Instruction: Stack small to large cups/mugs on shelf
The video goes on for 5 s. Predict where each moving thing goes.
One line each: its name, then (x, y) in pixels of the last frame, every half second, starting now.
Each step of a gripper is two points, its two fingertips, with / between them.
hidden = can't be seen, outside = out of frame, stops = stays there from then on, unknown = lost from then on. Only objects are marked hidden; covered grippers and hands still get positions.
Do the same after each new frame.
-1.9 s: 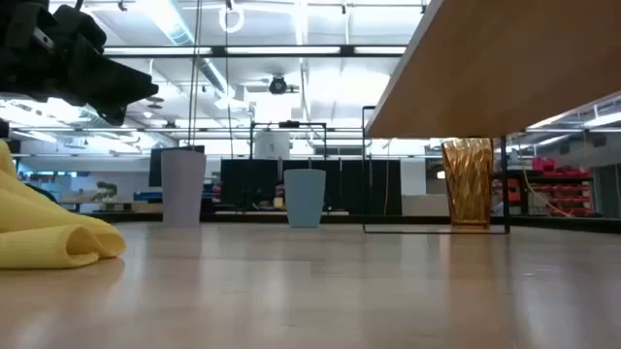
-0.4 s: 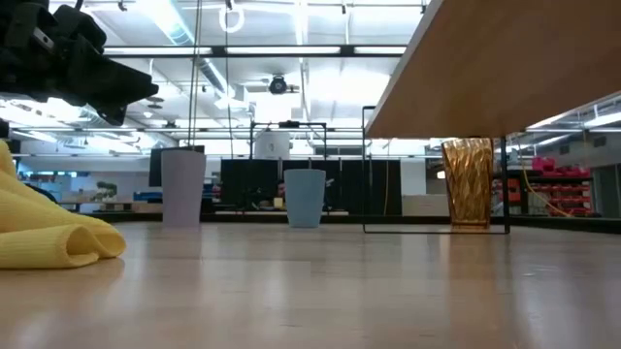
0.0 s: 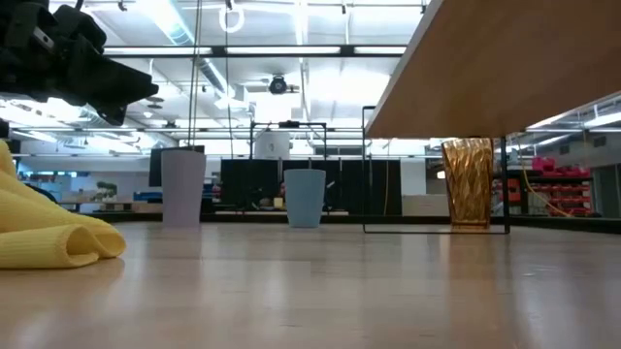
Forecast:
robot's left gripper: (157, 89)/(151, 82) (159, 47)/(153, 32) outside (150, 11)/outside (150, 13)/outside (150, 13)/outside (150, 14)/outside (150, 14)/outside (154, 21)/(150, 7) (157, 27)/(153, 13) (158, 31)/(155, 18)
robot's right gripper: (580, 16)/(556, 32) (580, 20)/(556, 34) outside outside outside outside outside outside (357, 52)/(361, 59) (326, 110)/(332, 115) (321, 147)/(330, 151)

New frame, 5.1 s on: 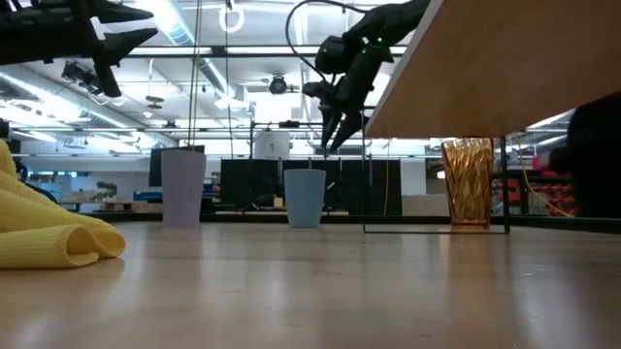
light blue cup: (305, 198) (305, 198) (305, 198) (305, 198) (304, 198) (304, 198) (298, 190) (291, 180) (273, 125) hidden hidden
robot's right gripper: (320, 145)/(328, 150) (315, 143)/(324, 148) (317, 150)/(327, 154) (312, 162)/(322, 167) (316, 169)/(326, 173) (313, 185)/(324, 189) (315, 181)/(325, 184) (319, 182)/(320, 183) (285, 117)/(285, 117) (354, 18)/(354, 19) outside

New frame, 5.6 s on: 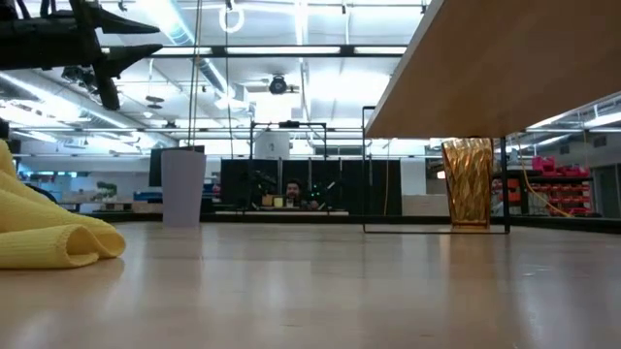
robot's left gripper: (163, 48)/(161, 34) (166, 64)/(164, 51) (166, 67)/(165, 54) (166, 68)/(165, 54) (166, 68)/(165, 54) (163, 53)/(161, 40) outside (137, 16)/(141, 11) (126, 66)/(135, 64) (163, 128)/(173, 126) (171, 159)/(184, 155)

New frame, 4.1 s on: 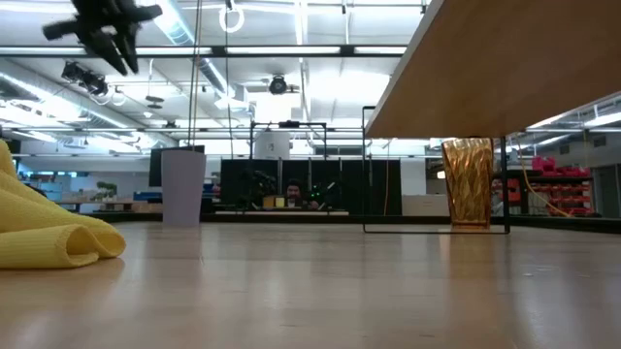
tall lavender cup: (182, 188) (182, 188) (182, 188) (182, 188) (182, 188) (201, 159) (231, 111) (261, 63) (323, 10) (360, 6) (327, 29)
robot's left gripper: (131, 79)/(140, 77) (165, 140)/(176, 138) (169, 159)/(182, 156) (160, 160)/(173, 158) (165, 168)/(176, 167) (168, 168)/(174, 167) (185, 154)/(185, 154) (241, 56)/(241, 56) outside outside (277, 10)/(277, 10)

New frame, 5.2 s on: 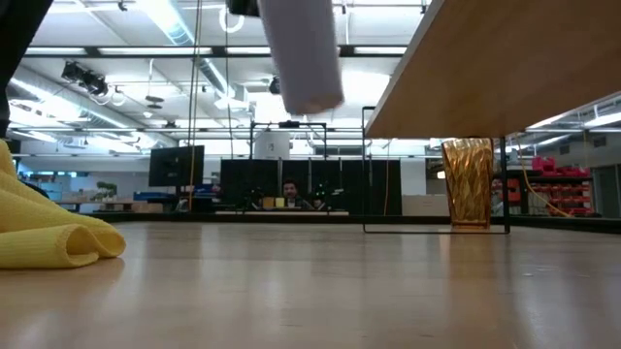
tall lavender cup: (301, 44) (296, 101) (291, 158) (295, 164) (297, 169) (297, 169) (297, 169) (297, 169) (297, 169) (298, 168) (307, 167)
robot's left gripper: (278, 32)/(278, 32) (271, 113)/(271, 113) (271, 130)/(271, 129) (269, 131)/(274, 127) (256, 86)/(262, 81) (220, 89)/(224, 88) (210, 109)/(213, 108) (207, 118)/(213, 117) stops
robot's right gripper: outside outside outside outside outside (347, 22)/(350, 35) (320, 50)/(324, 63) (299, 77)/(304, 89) (300, 103)/(305, 113) (300, 129)/(305, 136) (306, 128)/(308, 130)

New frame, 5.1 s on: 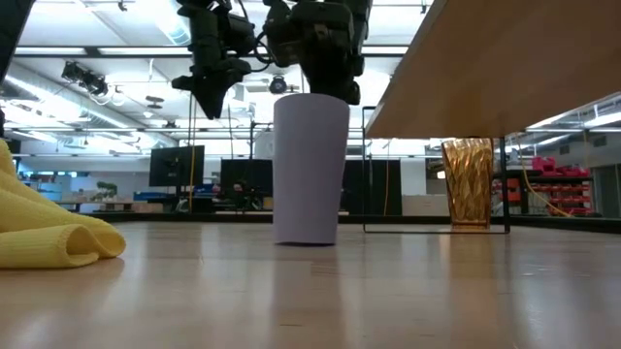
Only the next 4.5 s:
tall lavender cup: (309, 167) (311, 99) (355, 19) hidden hidden hidden hidden hidden hidden hidden
robot's right gripper: (307, 129)/(308, 129) (310, 69)/(310, 70) outside outside outside outside outside outside (461, 7)/(468, 14) (468, 74)/(478, 76)

